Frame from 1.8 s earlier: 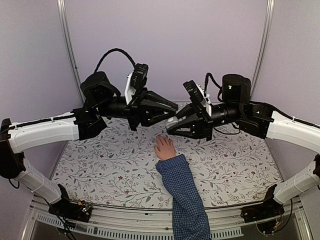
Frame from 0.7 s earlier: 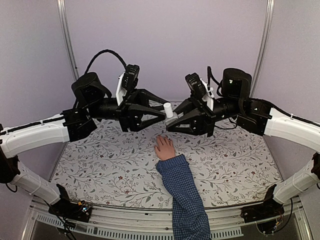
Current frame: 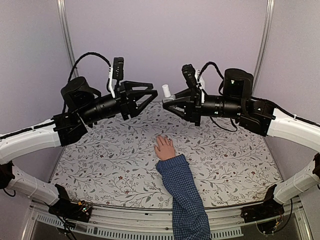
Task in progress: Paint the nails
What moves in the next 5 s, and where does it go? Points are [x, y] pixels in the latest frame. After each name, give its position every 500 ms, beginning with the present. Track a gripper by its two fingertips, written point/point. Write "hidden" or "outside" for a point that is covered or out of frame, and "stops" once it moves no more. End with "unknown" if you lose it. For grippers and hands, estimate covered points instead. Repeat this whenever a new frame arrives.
clear nail polish bottle with white cap: [167, 95] [167, 97] [169, 97] [170, 97] [168, 102] [168, 111] [168, 111] [166, 104] [168, 98] stops
robot's left gripper: [152, 86]/[156, 93] [162, 87]/[168, 90] [168, 91]/[170, 91] [170, 90]/[171, 92] [170, 95]/[170, 97] [170, 103]/[169, 107] [173, 110]/[171, 114] [156, 89]/[155, 101] [160, 88]/[165, 94] [168, 90]/[172, 91] [171, 91]/[172, 92]
robot's right gripper: [164, 105]/[165, 101] [163, 105]/[166, 101] [166, 106]/[170, 102] [166, 106]/[169, 102] [164, 114]/[165, 109] [164, 126]/[163, 120] [167, 133]/[164, 128] [163, 121]/[162, 116] [166, 103]/[169, 99] [164, 106]/[167, 103] [164, 107]/[167, 104]

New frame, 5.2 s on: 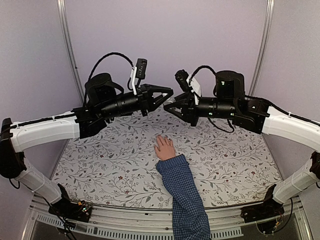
clear nail polish bottle with white cap: [168, 100] [168, 109] [166, 109] [164, 114] [163, 114] [164, 117] [165, 118] [166, 117] [165, 114] [162, 108] [162, 108]
robot's left gripper: [171, 91]/[172, 93] [174, 98]/[173, 100] [168, 96]/[167, 102] [151, 88]/[152, 98] [161, 101]/[162, 111] [165, 108]/[165, 111] [166, 116]/[164, 120] [161, 113]/[156, 123] [147, 94]/[143, 106] [158, 96]/[157, 106] [162, 103]/[162, 109]
robot's right gripper: [164, 108]/[166, 104] [165, 118]/[164, 113] [164, 120]/[163, 115] [162, 124]/[161, 120] [161, 124]/[161, 119] [162, 124]/[161, 120] [165, 135]/[163, 131] [168, 138]/[164, 134] [162, 122]/[161, 117] [160, 118]/[160, 113] [160, 118]/[160, 114]

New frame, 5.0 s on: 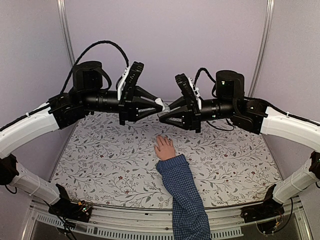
clear nail polish bottle with white cap: [162, 109] [162, 109] [156, 105] [136, 109] [125, 125] [127, 138] [129, 143] stops
robot's left gripper: [162, 103]/[162, 109] [161, 103]/[161, 107] [155, 100]/[155, 102] [132, 103]/[134, 104] [125, 119]/[128, 120] [128, 134]/[130, 134] [128, 140]/[130, 140] [124, 138]/[134, 140] [121, 114]/[138, 117] [113, 109]/[131, 111] [115, 118]/[133, 121]
robot's right gripper: [160, 118]/[160, 114] [160, 118]/[160, 114] [162, 128]/[163, 109] [180, 125]/[187, 110] [188, 123]/[196, 110] [188, 124]/[197, 111] [189, 123]/[197, 110] [188, 123]/[197, 110] [189, 122]/[198, 111] [197, 129]/[206, 120] [200, 130]/[209, 123]

